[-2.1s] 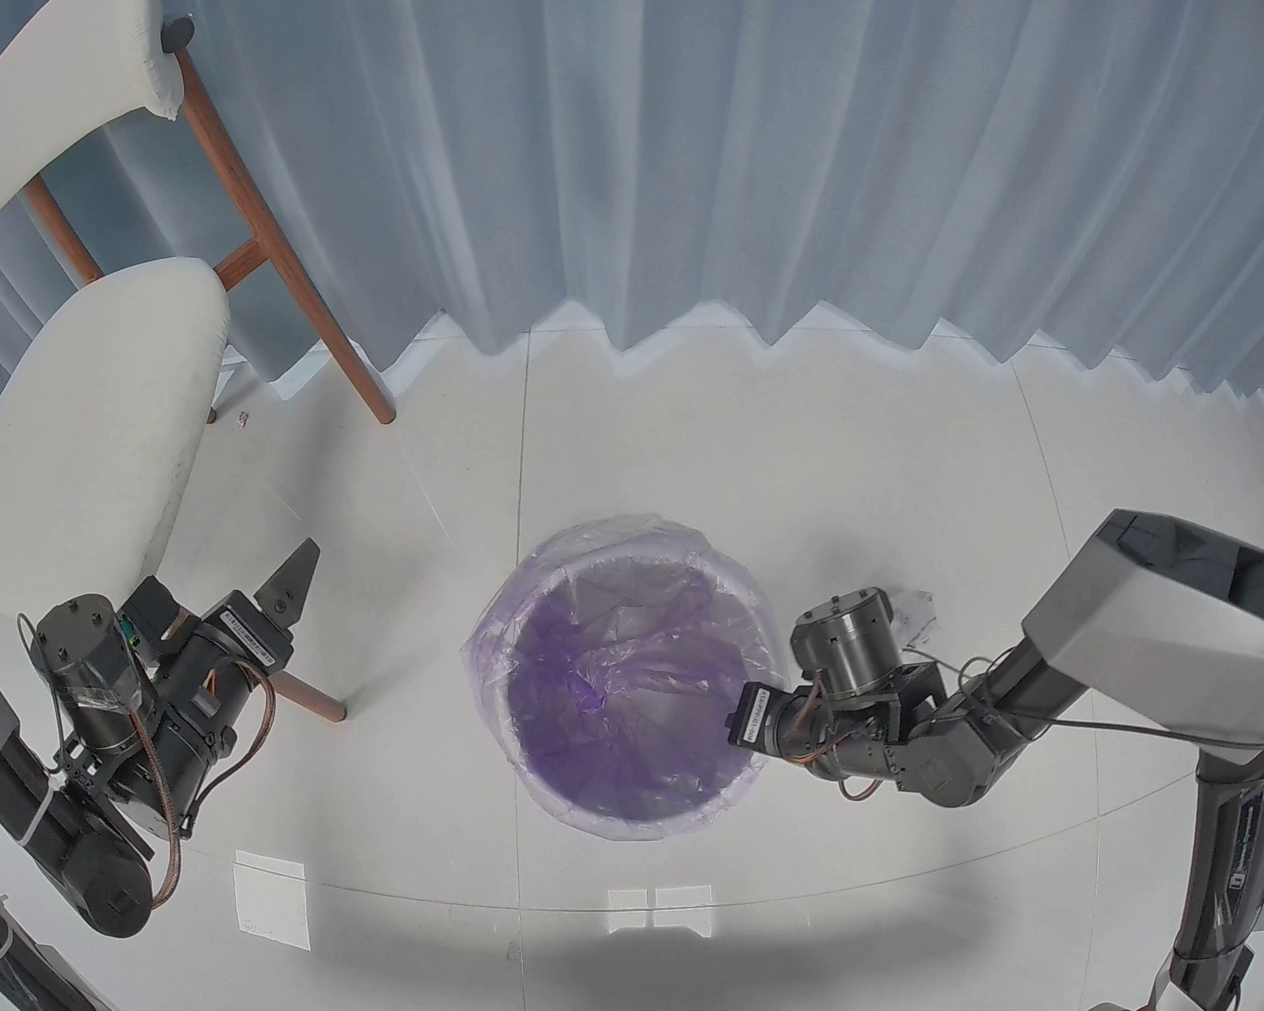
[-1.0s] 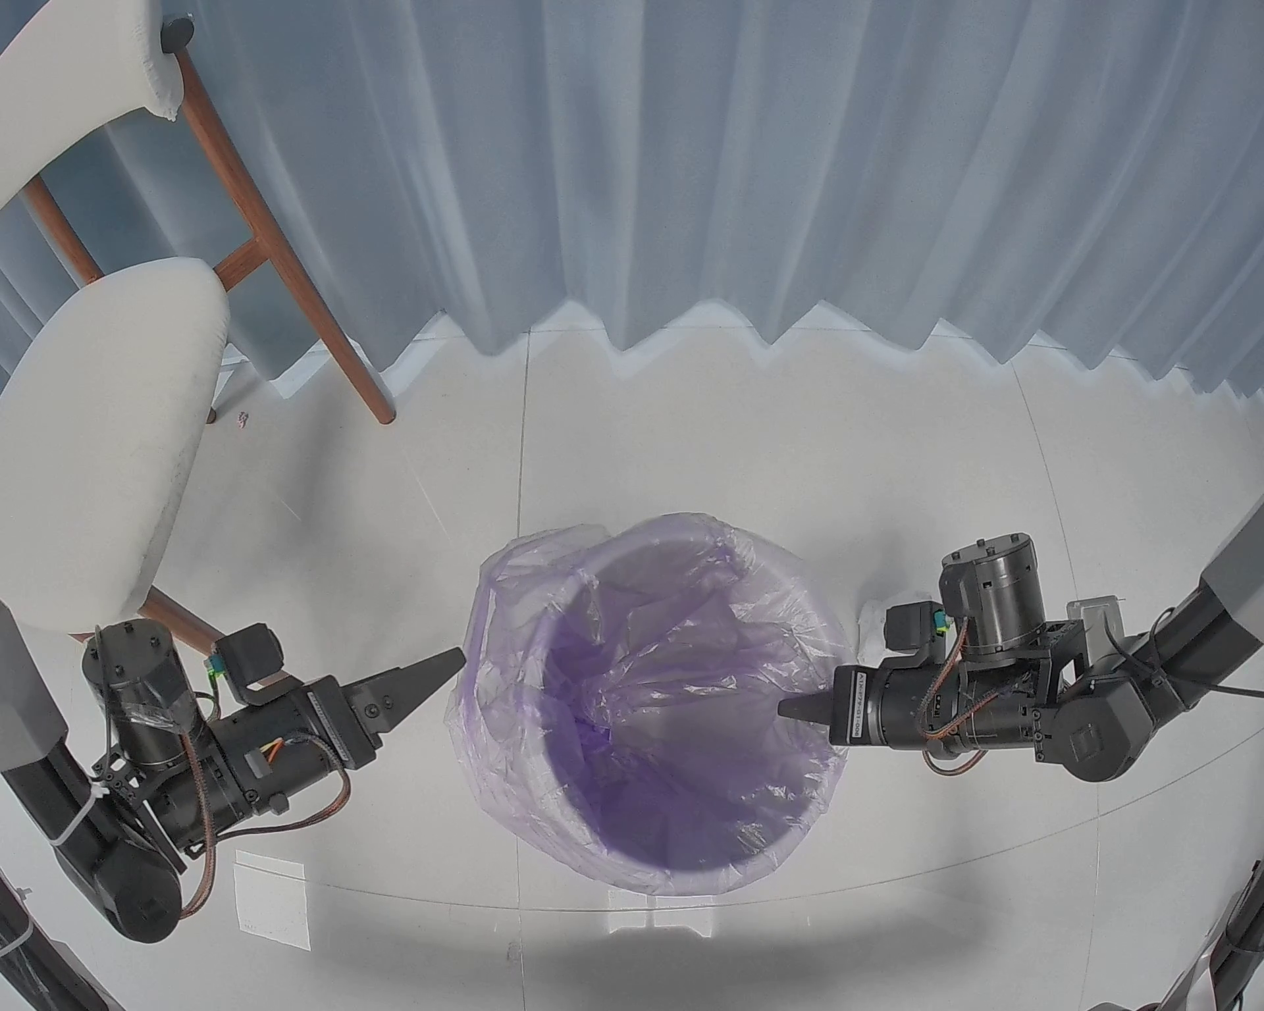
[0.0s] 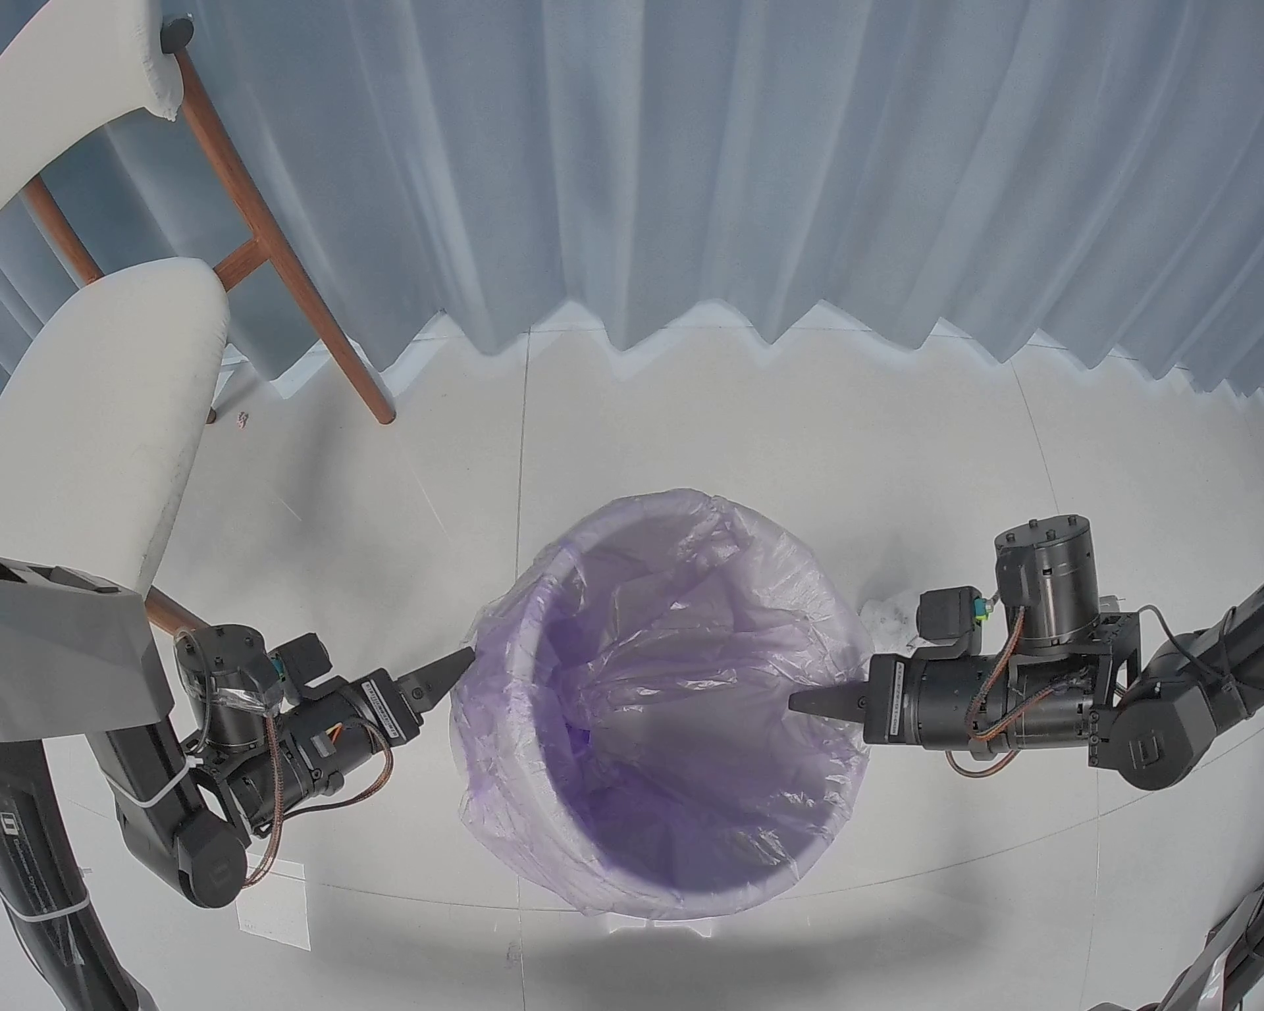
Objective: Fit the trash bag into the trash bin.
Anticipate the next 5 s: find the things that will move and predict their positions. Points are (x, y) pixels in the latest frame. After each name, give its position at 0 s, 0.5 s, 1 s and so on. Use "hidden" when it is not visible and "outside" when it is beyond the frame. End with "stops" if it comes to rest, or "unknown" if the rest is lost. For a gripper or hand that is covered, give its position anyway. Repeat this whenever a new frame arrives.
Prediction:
purple trash bag: (658, 703) (674, 689) (673, 688) (663, 685) (672, 642) (681, 600) (670, 617) (658, 633) (646, 650) stops
round trash bin: (671, 703) (692, 685) (692, 684) (687, 671) (687, 632) (687, 592) (672, 608) (657, 623) (642, 638) stops
robot's left gripper: (418, 682) (398, 666) (458, 785) (426, 777) (364, 739) (278, 663) (221, 635) (198, 614) (172, 602) (192, 697) (174, 706)
robot's right gripper: (828, 706) (847, 693) (841, 693) (840, 685) (843, 658) (819, 634) (780, 662) (795, 664) (887, 631) (1032, 689) (1075, 754)

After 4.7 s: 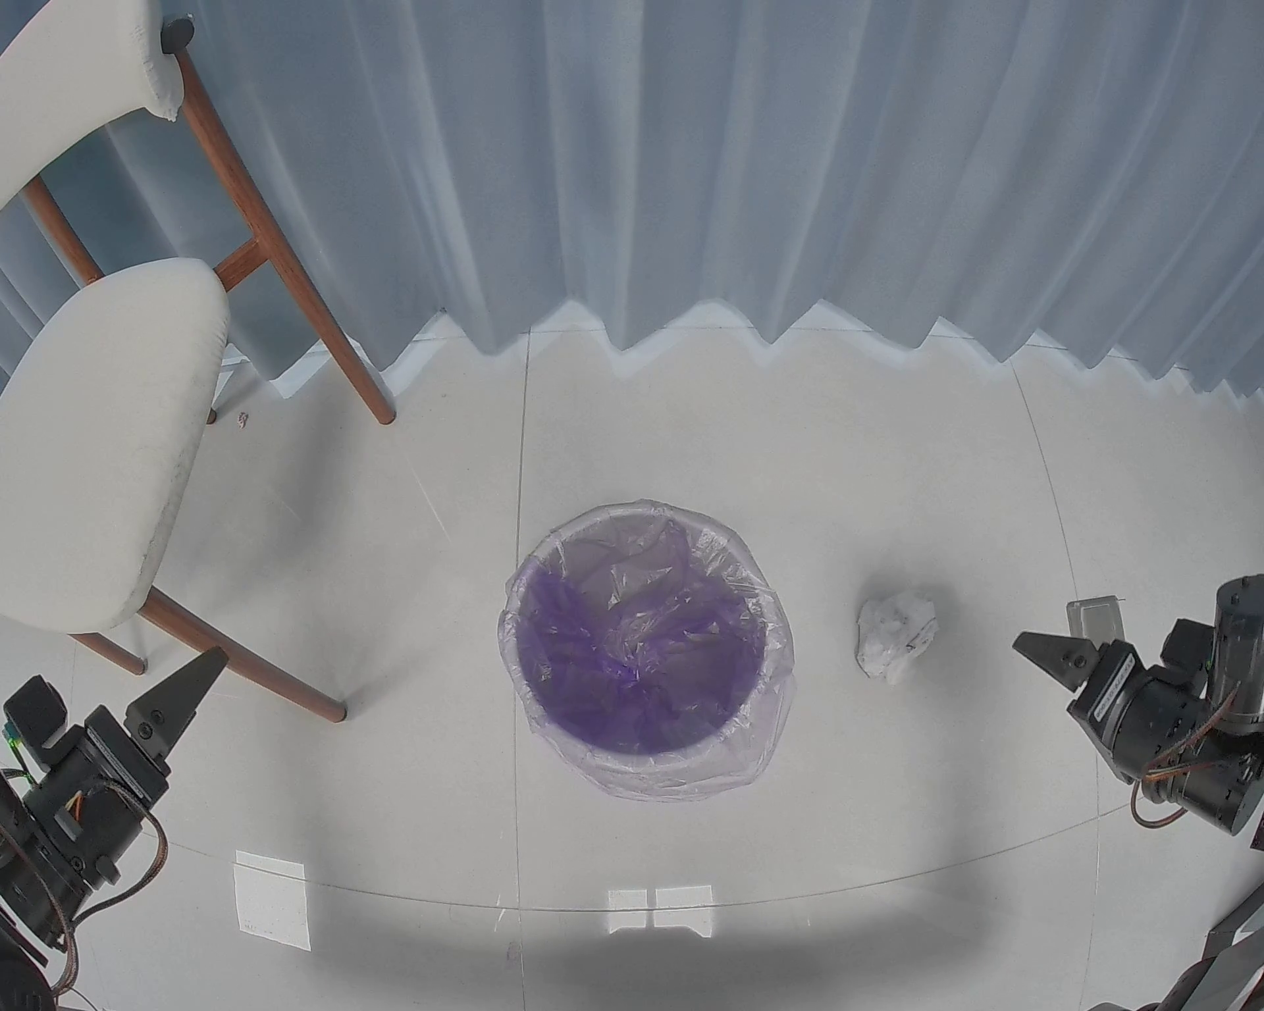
crumpled white paper ball: (897, 636) (897, 636) (897, 636) (897, 636) (897, 636) (897, 636) (897, 636) (897, 636) (894, 639) (905, 642) (940, 650)
robot's left gripper: (182, 706) (165, 708) (103, 782) (104, 901) (94, 900) stops
robot's right gripper: (1068, 690) (1073, 731) (1046, 679) (1004, 660) (967, 640) (942, 634) (930, 623) (921, 624) (908, 635) (921, 634) (961, 641)

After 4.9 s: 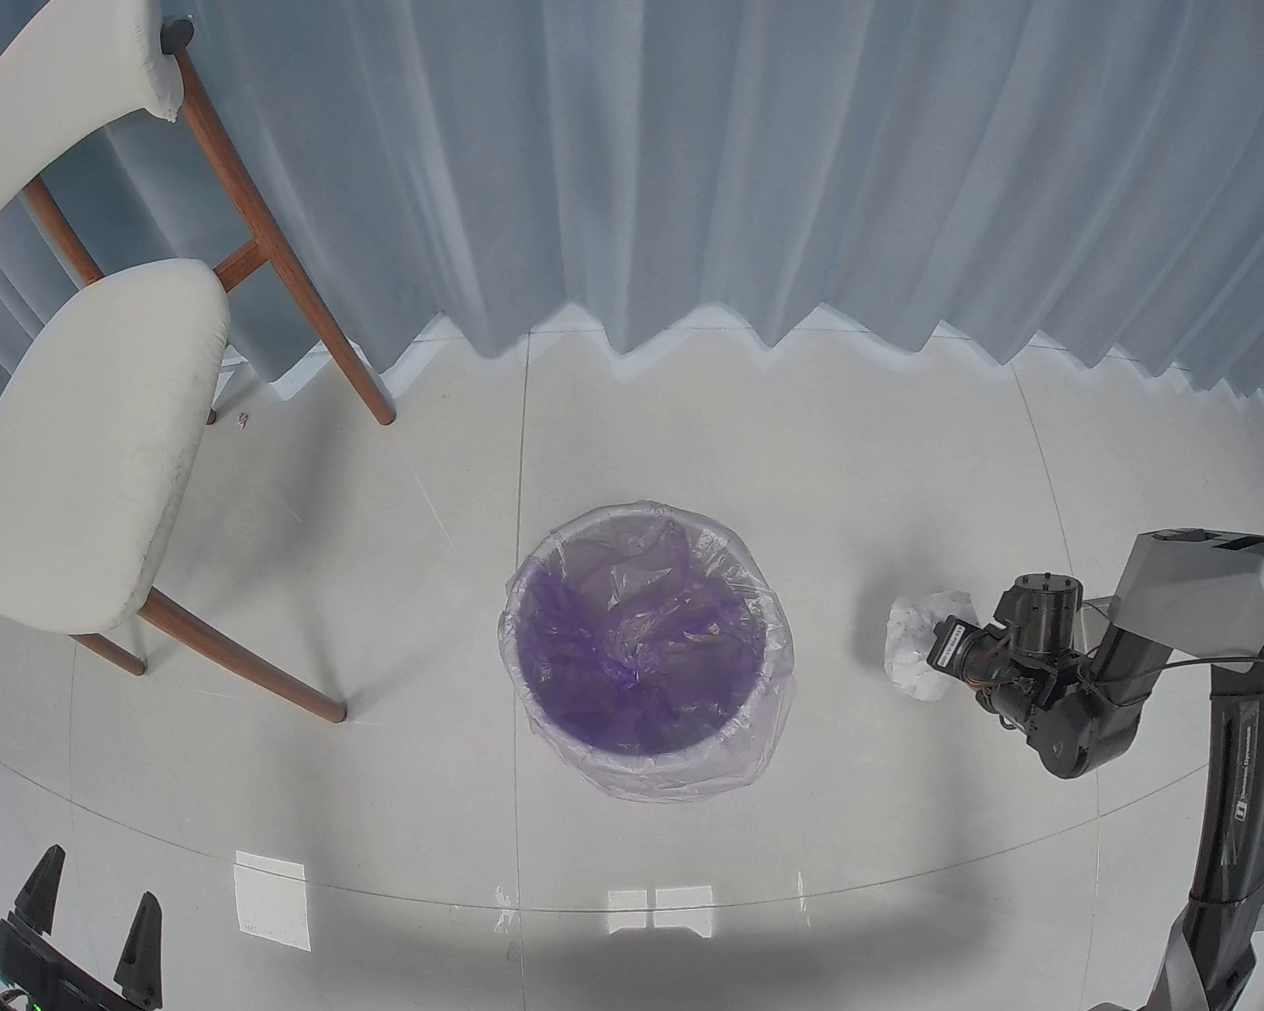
crumpled white paper ball: (932, 644) (973, 677) (1013, 711) (995, 720) (976, 729) (952, 744) (904, 780) (856, 816) (811, 834) (775, 778) (739, 721)
robot's right gripper: (952, 638) (1000, 678) (1035, 709) (1031, 688) (1007, 718) (982, 741) (942, 777) (899, 813) (844, 848) (776, 825) (769, 729)

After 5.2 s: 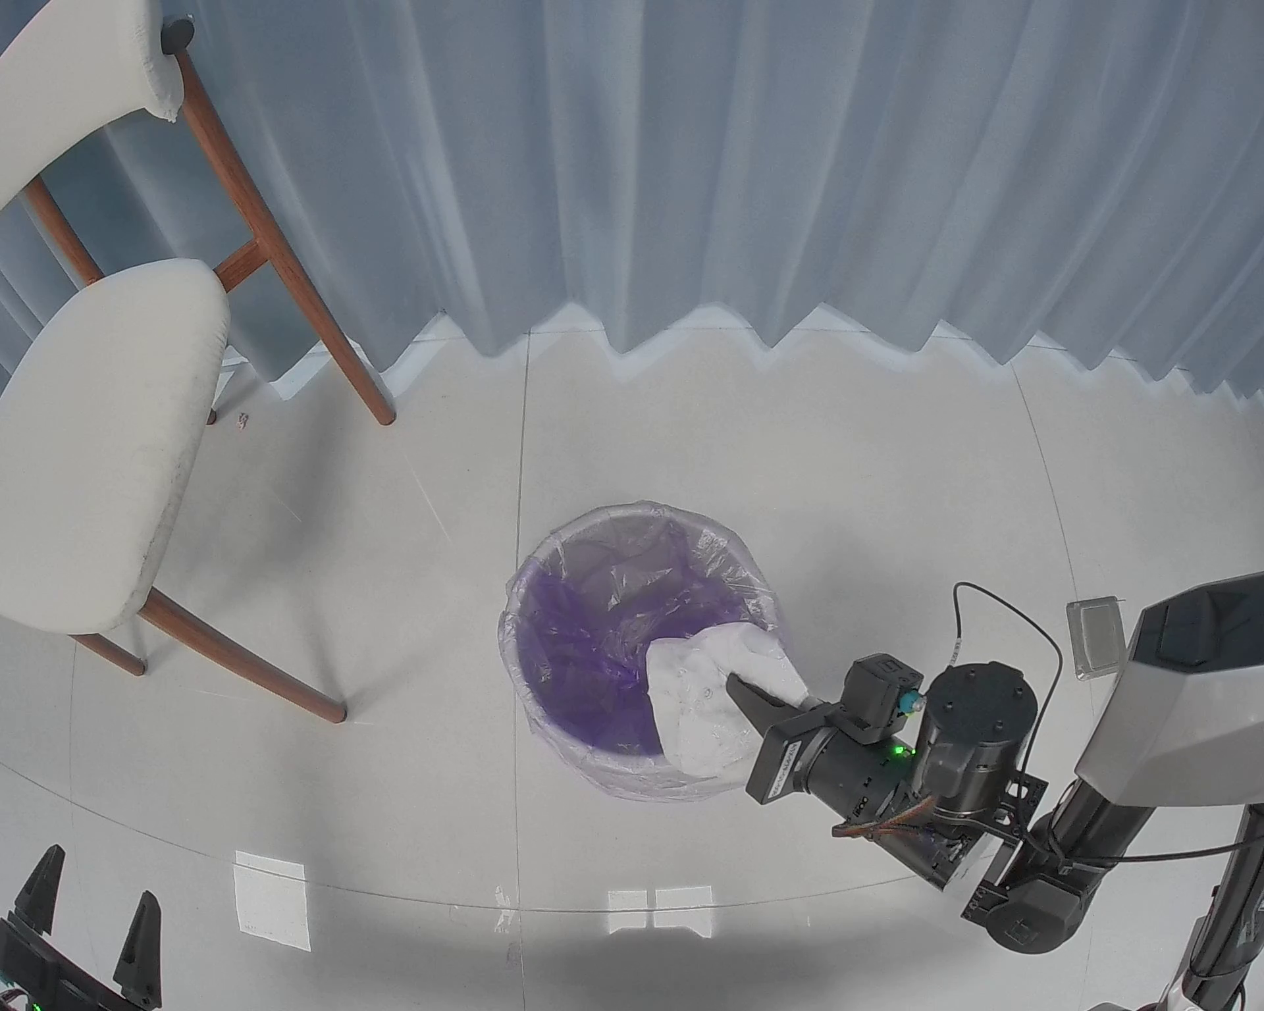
crumpled white paper ball: (725, 699) (696, 674) (679, 667) (662, 662) (655, 631) (651, 620) (646, 628) stops
robot's right gripper: (762, 698) (730, 668) (713, 664) (692, 658) (688, 622) (682, 615) (680, 608) (681, 604) (709, 582) (799, 552) (907, 521)

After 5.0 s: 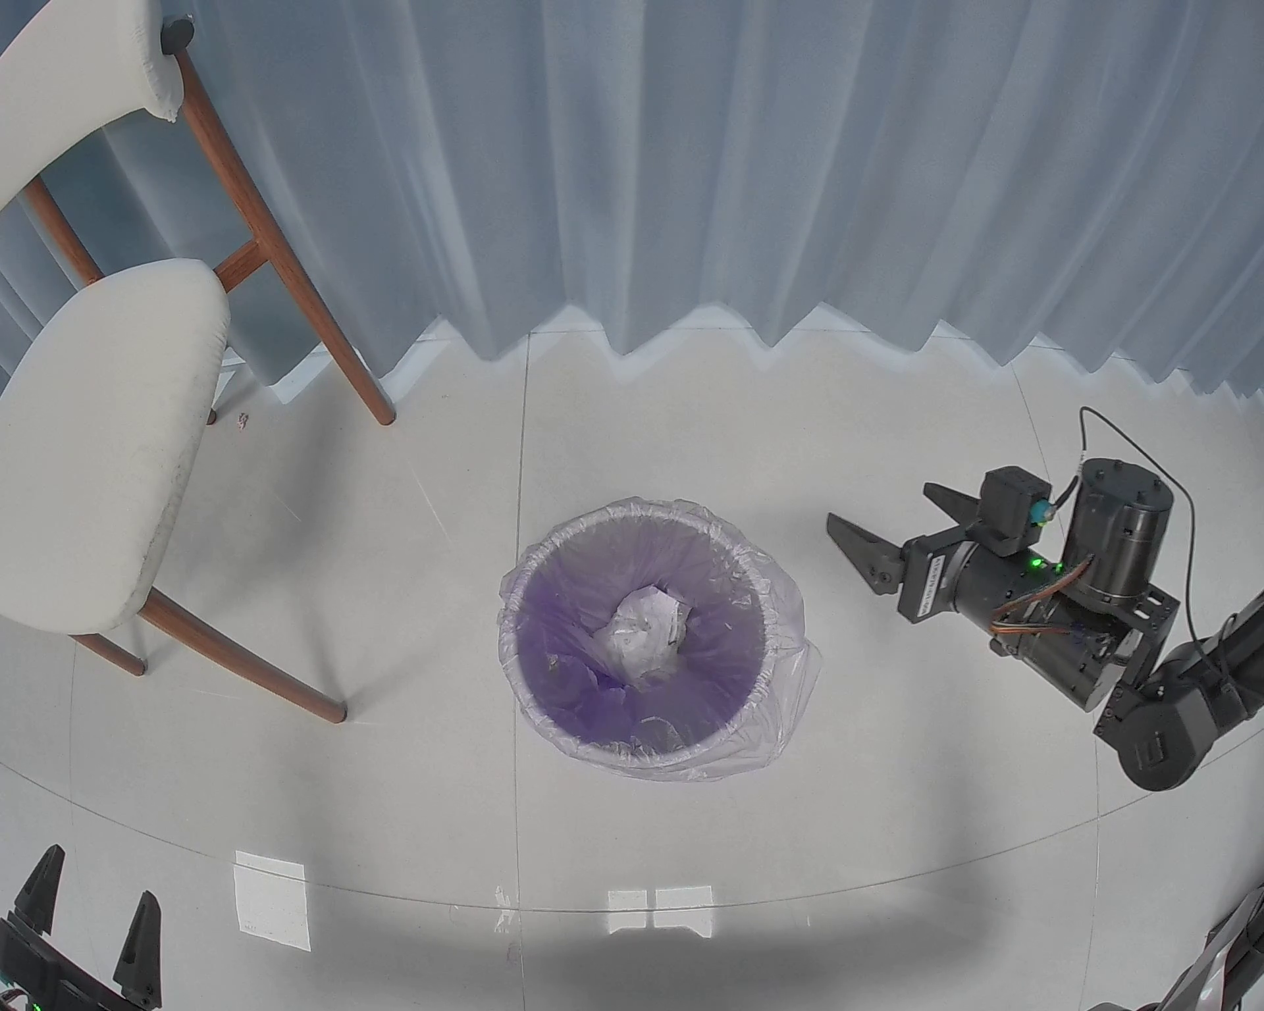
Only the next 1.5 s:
robot's right gripper: (907, 521) (1046, 518) (1166, 589) (1220, 689)

